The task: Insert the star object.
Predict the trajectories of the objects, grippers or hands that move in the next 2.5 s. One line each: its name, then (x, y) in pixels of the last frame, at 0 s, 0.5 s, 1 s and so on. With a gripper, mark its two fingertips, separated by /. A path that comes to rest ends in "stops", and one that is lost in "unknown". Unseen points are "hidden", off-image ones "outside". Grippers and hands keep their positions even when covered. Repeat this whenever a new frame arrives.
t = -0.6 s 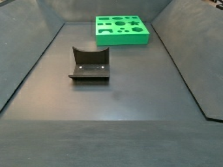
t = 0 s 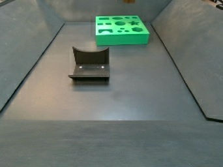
brown star peg: (129, 1) (132, 4) (133, 10) (135, 12) (137, 14) (138, 15)
robot gripper: outside outside (129, 6)/(140, 6) (131, 9)/(141, 8) (134, 11)/(144, 11) (135, 13)/(145, 12)

